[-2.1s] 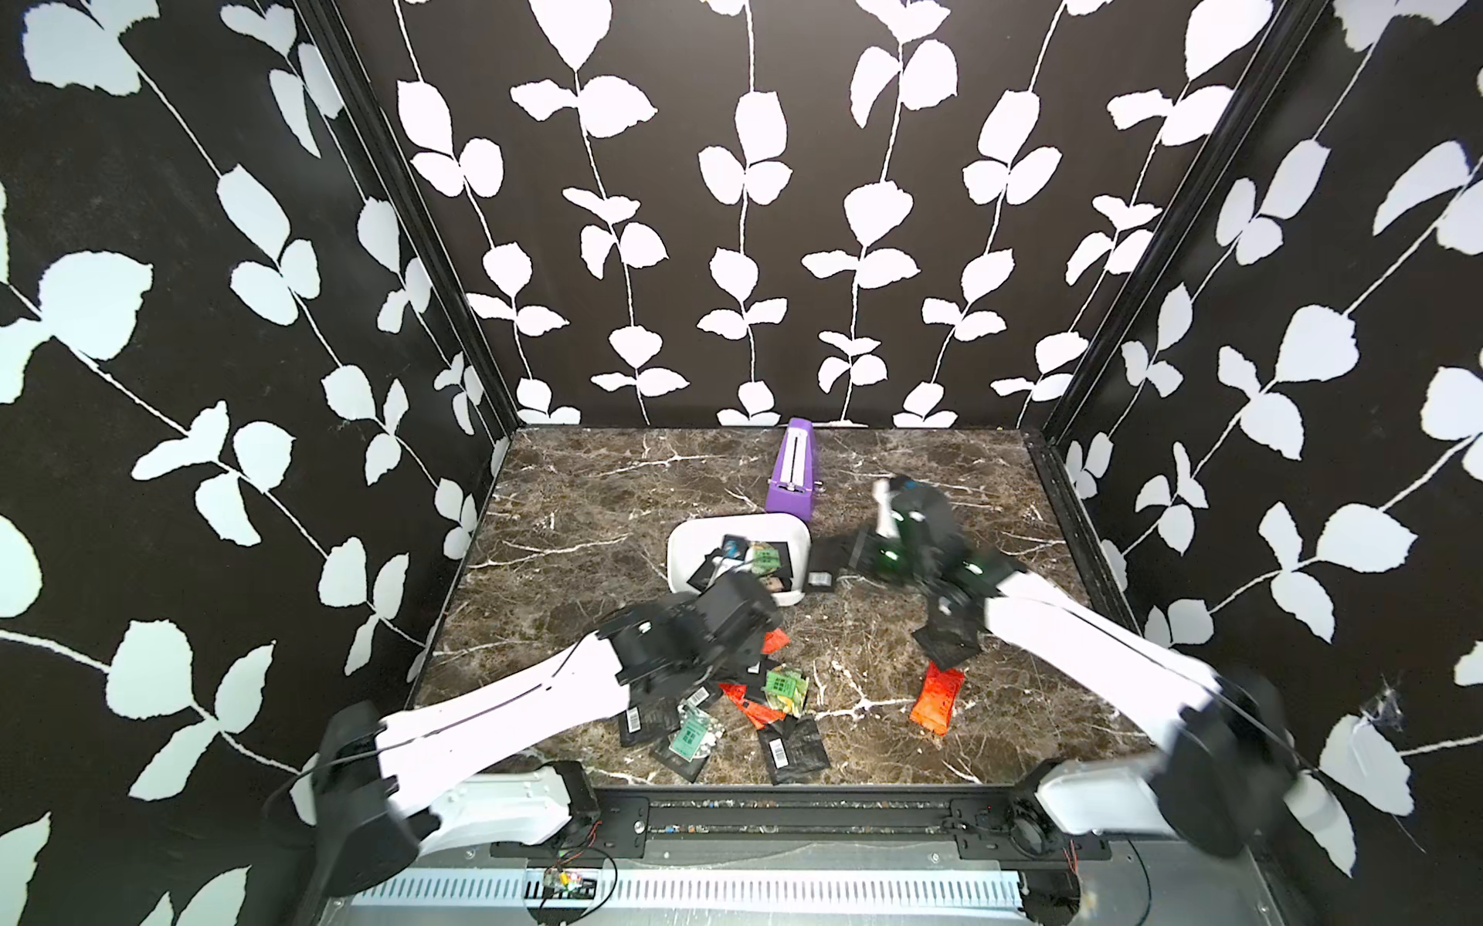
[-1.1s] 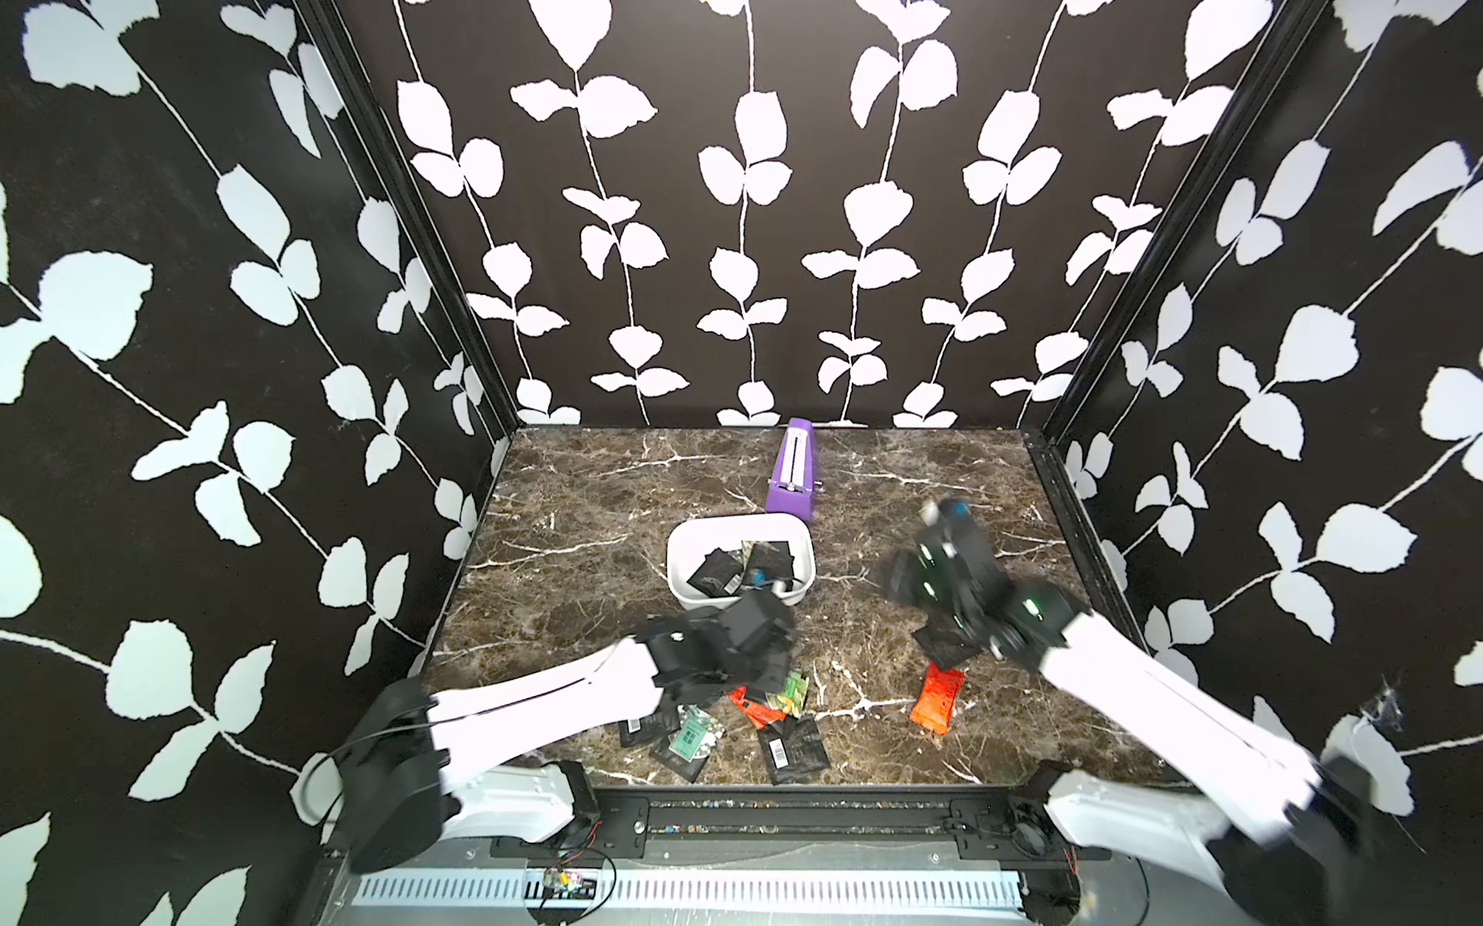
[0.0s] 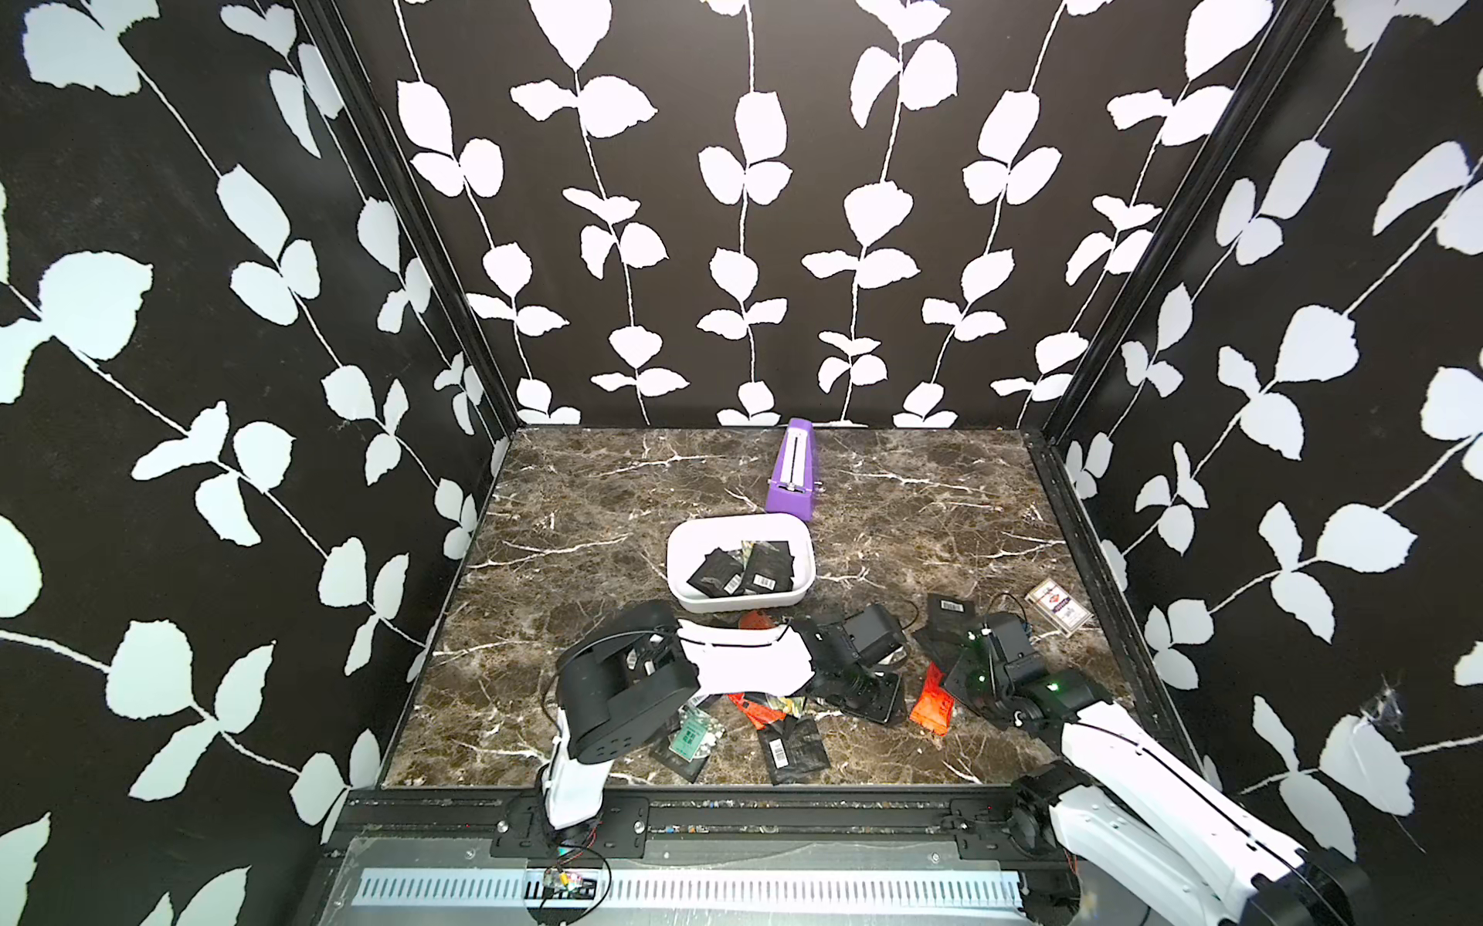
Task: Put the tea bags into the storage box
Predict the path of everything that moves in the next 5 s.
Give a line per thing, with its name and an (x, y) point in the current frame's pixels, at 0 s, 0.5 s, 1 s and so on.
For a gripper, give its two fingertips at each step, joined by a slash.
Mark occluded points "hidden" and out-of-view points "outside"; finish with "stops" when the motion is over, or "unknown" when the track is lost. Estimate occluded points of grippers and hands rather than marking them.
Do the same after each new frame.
red tea bag: (936, 699) (936, 699) (936, 699) (938, 699) (937, 700) (929, 703) (905, 707) stops
left gripper: (887, 720)/(904, 657) (894, 725)/(913, 662) (908, 720)/(922, 662) (920, 718)/(929, 667) (919, 716)/(929, 673) (910, 716)/(923, 678) (875, 718)/(892, 675) (863, 719)/(875, 677) (875, 727)/(881, 696) (881, 733)/(886, 709) (881, 737)/(886, 713)
right gripper: (943, 678)/(962, 701) (943, 676)/(959, 699) (945, 676)/(962, 699) (945, 676)/(962, 699) (949, 675)/(965, 699) (954, 672)/(970, 697) (953, 667)/(969, 692) (934, 669)/(951, 694) (912, 673)/(930, 698) stops

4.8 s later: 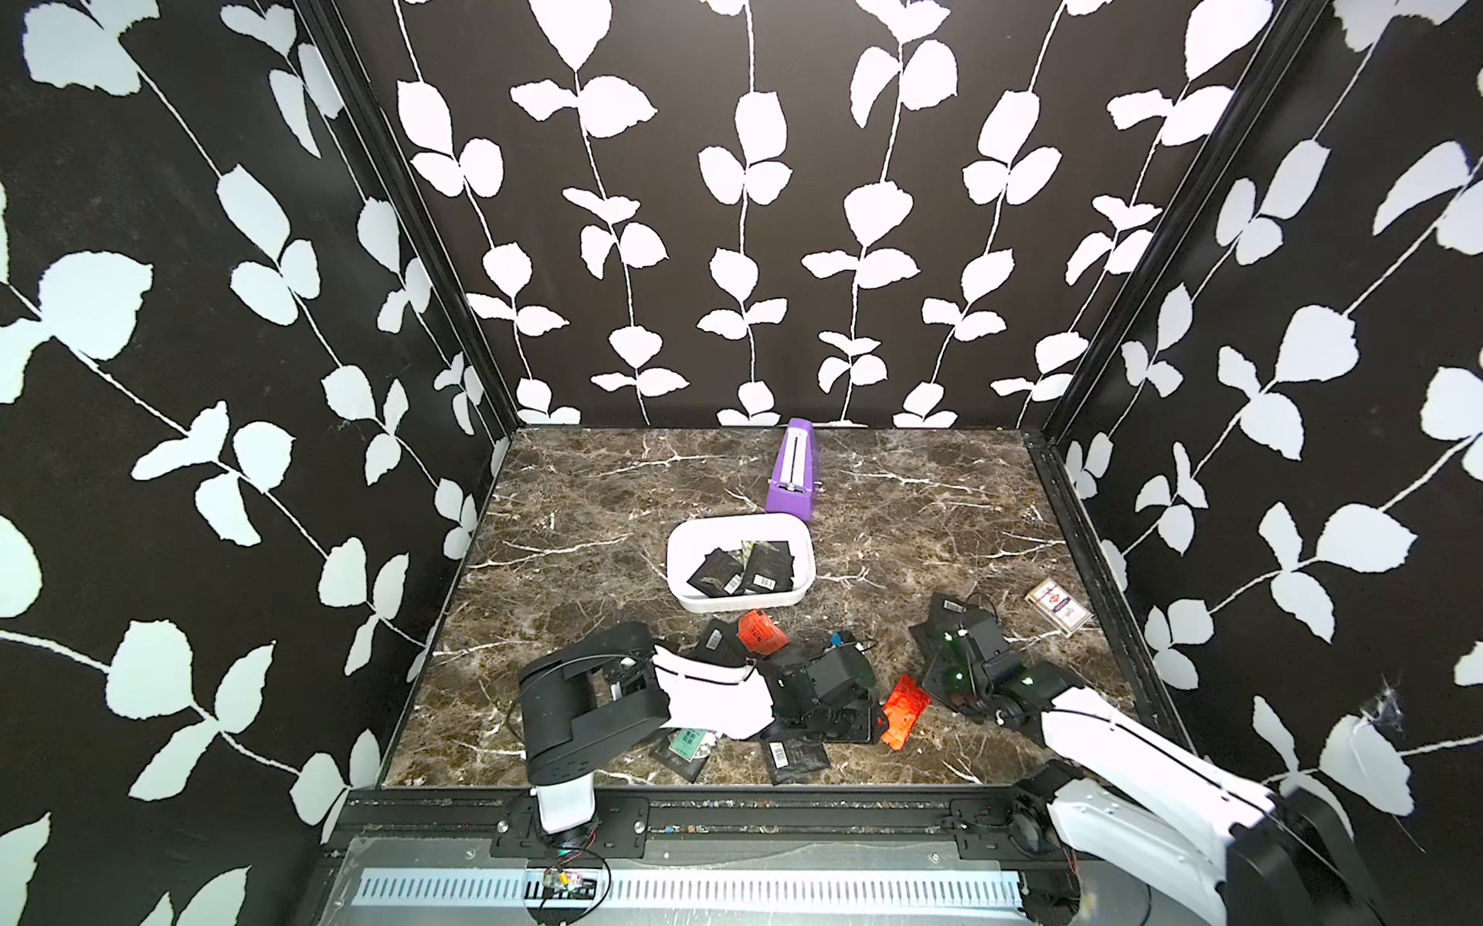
red tea bag: (901, 711) (899, 713) (899, 711) (901, 711) (869, 676) (832, 637) (758, 569) (752, 574) (751, 576) hidden (751, 576)
left gripper: (883, 736)/(887, 715) (879, 738)/(883, 709) (880, 736)/(885, 710) (891, 730)/(891, 719) (859, 689)/(860, 679) (820, 644)/(823, 632) (758, 572)/(758, 563) (731, 582)/(752, 556) (772, 537)/(781, 507) (891, 572)/(902, 538) (933, 611)/(950, 578)
right gripper: (920, 678)/(934, 701) (910, 680)/(924, 703) (906, 681)/(922, 704) (906, 681)/(922, 704) (921, 671)/(937, 696) (938, 660)/(955, 688) (955, 657)/(971, 683) (961, 651)/(979, 677) (978, 630)/(998, 662) (988, 621)/(1011, 662) (988, 620)/(1013, 662)

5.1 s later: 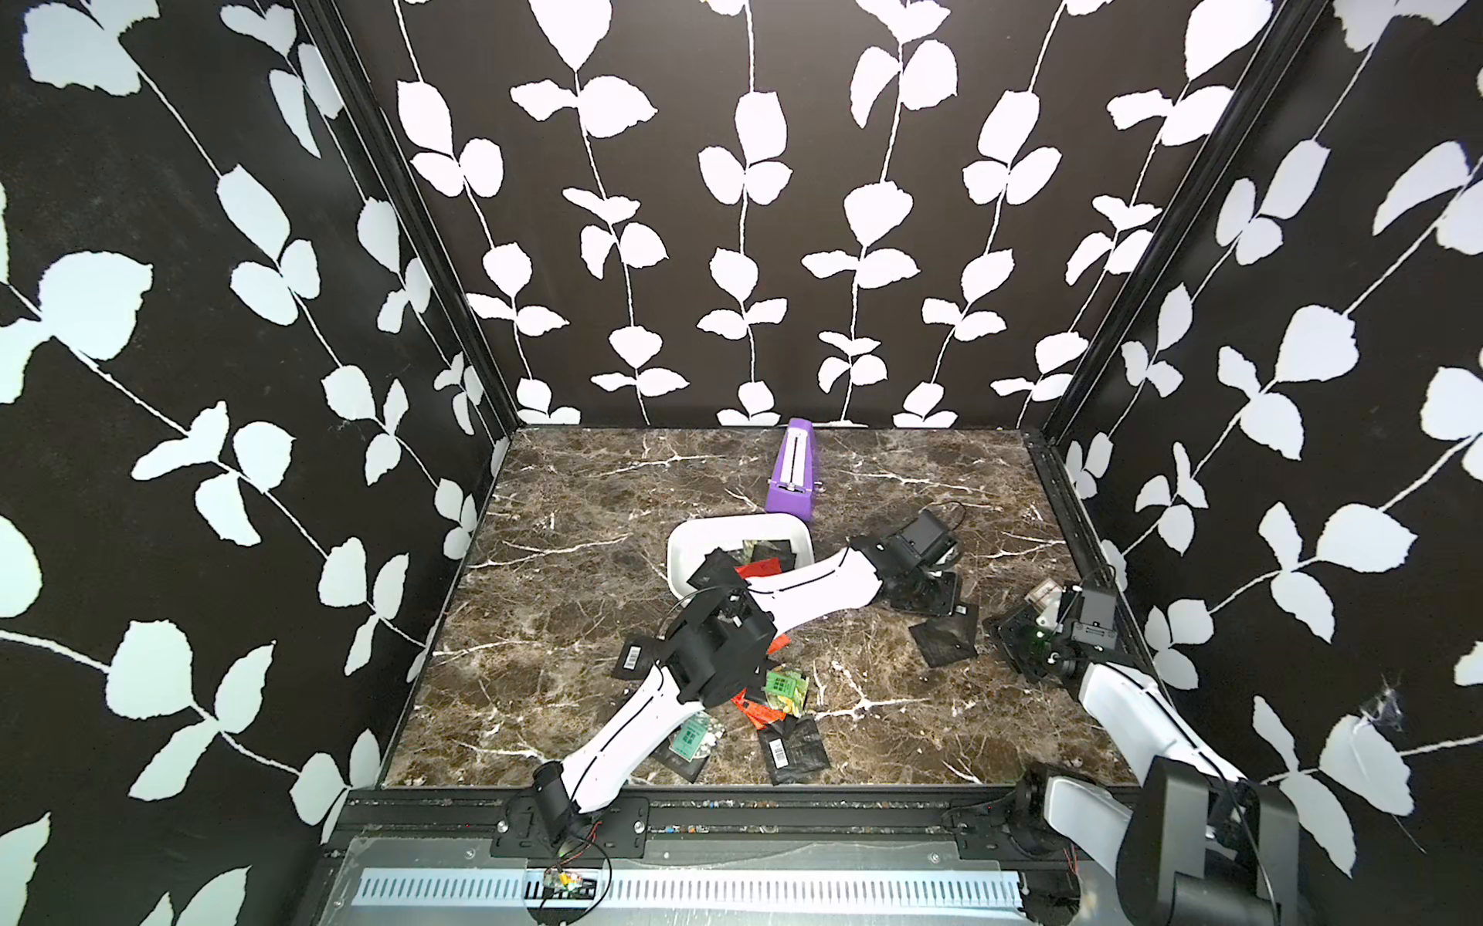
black tea bag: (950, 618) (952, 619) (955, 620) (959, 620) (961, 620) (913, 603) (846, 580) (791, 557) (774, 556) stops
left gripper: (941, 620)/(959, 588) (942, 626)/(958, 596) (941, 630)/(955, 602) (941, 630)/(955, 602) (935, 630)/(951, 602) (859, 651)/(876, 625) (758, 681)/(774, 658) (736, 684)/(753, 658) (751, 681)/(767, 655) (853, 685)/(869, 655) (908, 688)/(922, 657)
right gripper: (987, 620)/(1013, 662) (985, 617)/(1006, 658) (981, 613)/(997, 651) (973, 607)/(987, 641) (971, 614)/(980, 630) (924, 597)/(929, 608) (859, 571)/(862, 581) (819, 545)/(824, 560) (825, 539)/(837, 565) (931, 616)/(952, 644) (945, 618)/(964, 648)

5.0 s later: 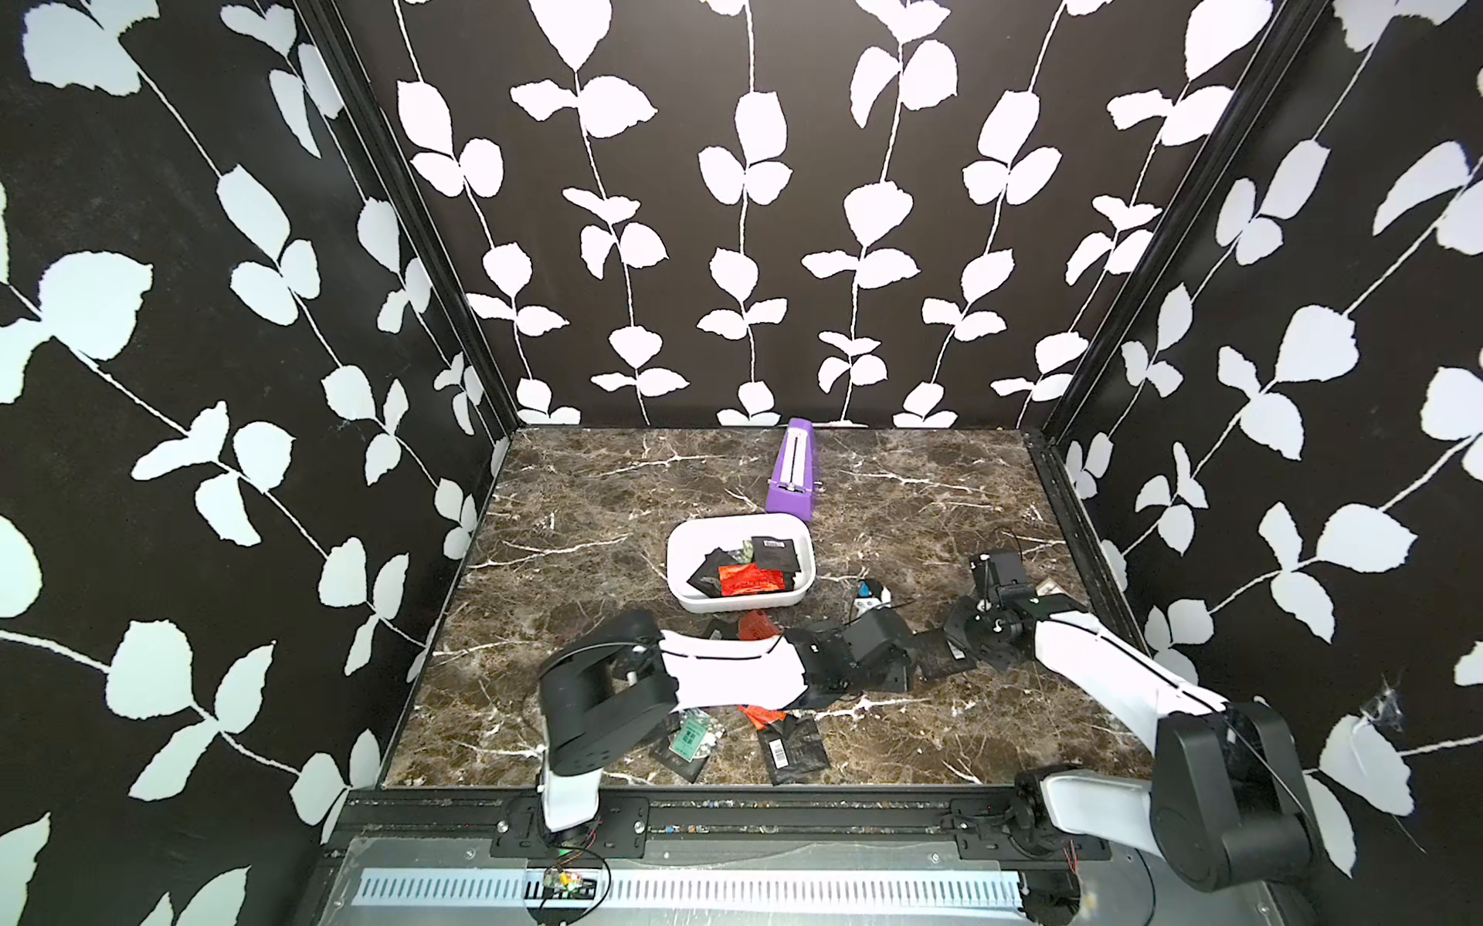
black tea bag: (941, 651) (941, 650) (942, 649) (943, 648) (943, 647) (935, 650) (918, 618) (858, 587) (806, 577) (772, 569) (774, 569)
left gripper: (908, 688)/(922, 657) (921, 684)/(932, 656) (930, 679)/(938, 655) (938, 674)/(945, 653) (940, 669)/(945, 656) (933, 667)/(937, 657) (912, 634)/(915, 625) (850, 601)/(854, 590) (798, 586)/(803, 571) (761, 592)/(769, 572) (757, 639)/(767, 615)
right gripper: (945, 618)/(964, 648) (946, 617)/(965, 647) (947, 615)/(965, 645) (948, 614)/(966, 644) (948, 613)/(966, 644) (948, 609)/(966, 639) (964, 598)/(982, 628) (949, 611)/(967, 640) (912, 640)/(929, 667) (881, 663)/(896, 688) (860, 671)/(874, 697)

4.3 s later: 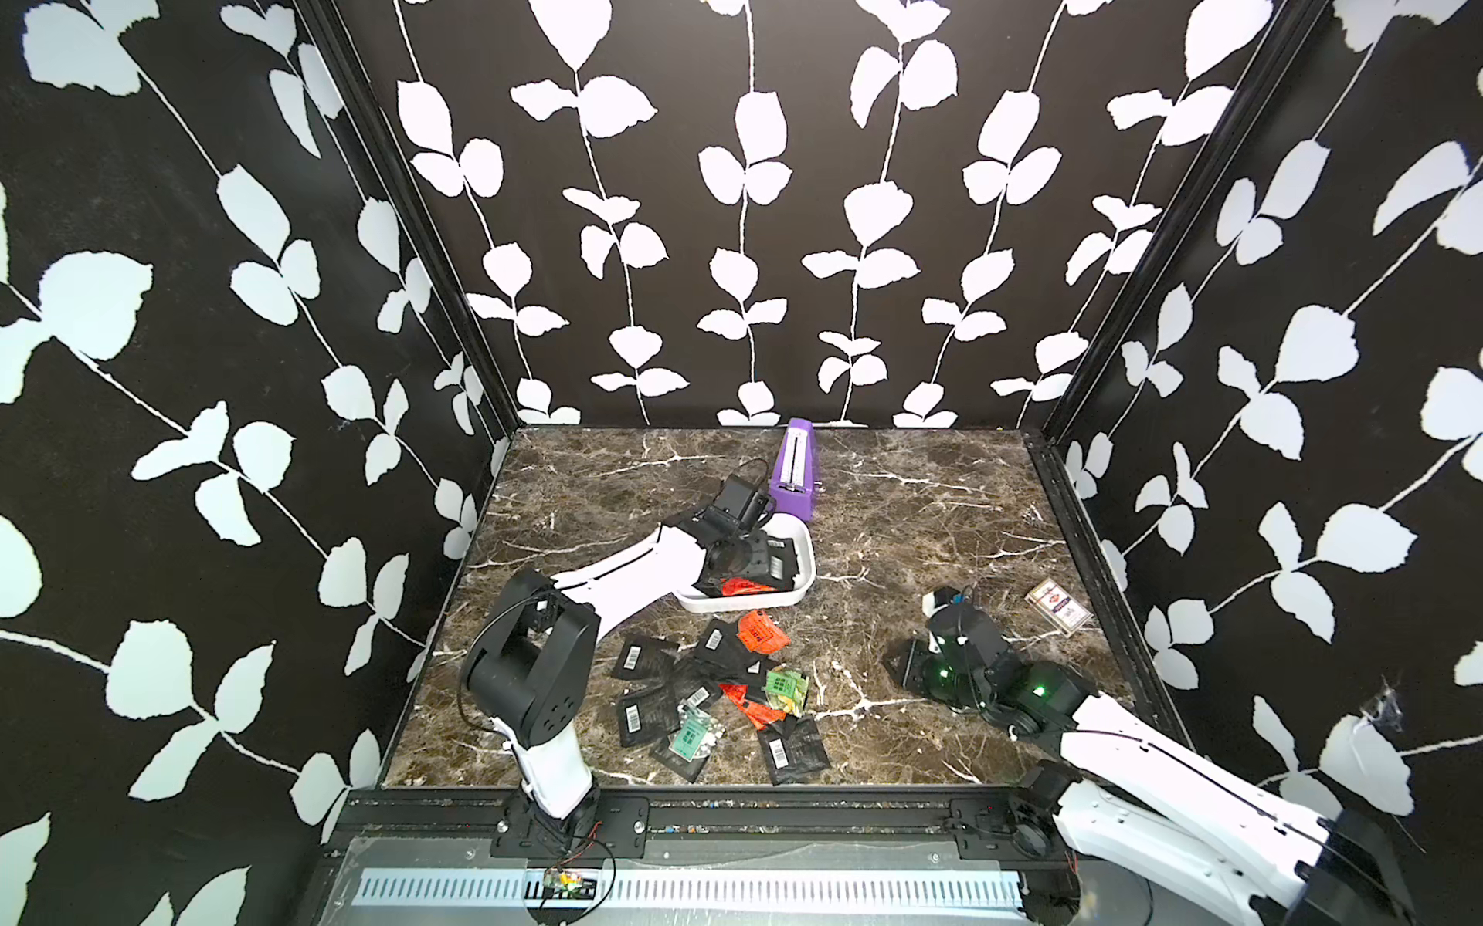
green tea bag: (786, 690) (786, 690) (786, 690) (786, 690) (786, 690) (787, 688) (788, 688) (797, 680) (813, 652) (775, 580) (759, 558)
left gripper: (762, 576)/(769, 558) (758, 624)/(768, 601) (754, 671)/(766, 644) (753, 708)/(766, 678) (765, 708)/(773, 678) (769, 708)/(776, 678) (771, 708)/(776, 678) (761, 703)/(771, 676) (735, 700)/(749, 675) (715, 704)/(730, 679) (708, 706)/(724, 681)
right gripper: (887, 660)/(904, 685) (867, 668)/(881, 694) (846, 676)/(859, 703) (826, 682)/(837, 710) (806, 679)/(813, 707) (798, 680)/(805, 704) (797, 686)/(800, 698) (805, 680)/(807, 689) (817, 654)/(819, 663) (776, 577)/(780, 586) (757, 541)/(769, 558)

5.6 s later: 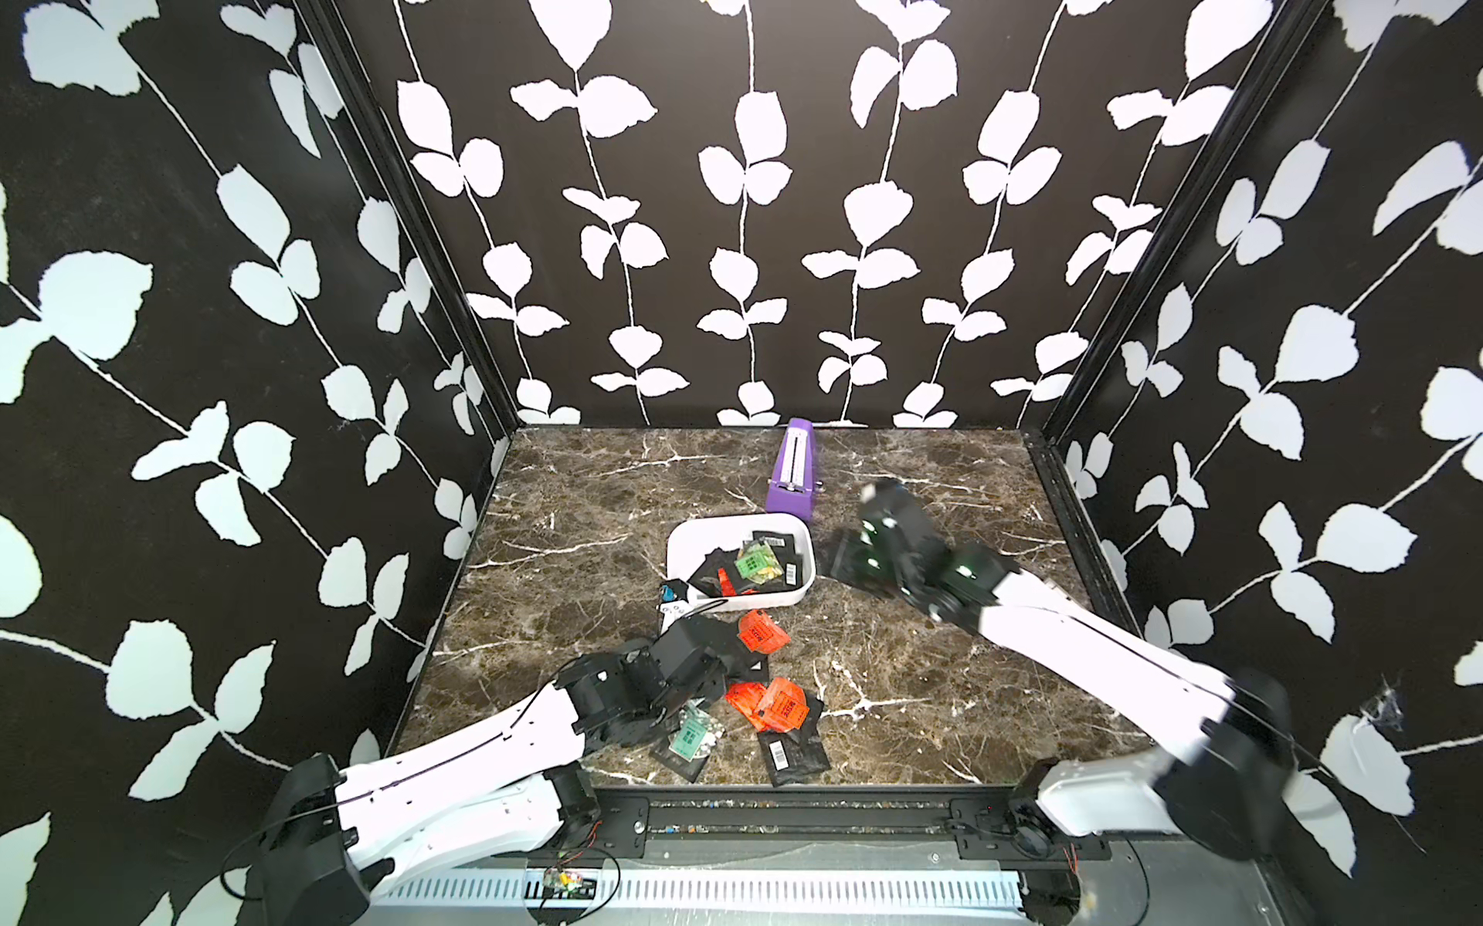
red tea bag: (781, 704) (781, 704) (781, 704) (781, 704) (781, 704) (781, 704) (785, 706) (787, 706) (788, 701) (797, 634) (760, 556)
left gripper: (721, 701)/(735, 676) (728, 694)/(744, 669) (751, 690)/(767, 664) (759, 690)/(773, 664) (770, 705)/(782, 677) (774, 714)/(785, 684) (774, 720)/(783, 689) (772, 723)/(782, 691) (769, 722)/(779, 690) (744, 685)/(762, 662) (697, 715)/(716, 688)
right gripper: (820, 551)/(834, 579) (871, 616)/(887, 646) (855, 660)/(874, 688) (838, 679)/(856, 707) (832, 684)/(848, 714) (819, 693)/(835, 723) (812, 699)/(826, 727) (808, 699)/(817, 725) (802, 706)/(804, 715) (813, 637)/(816, 646) (772, 551)/(776, 560)

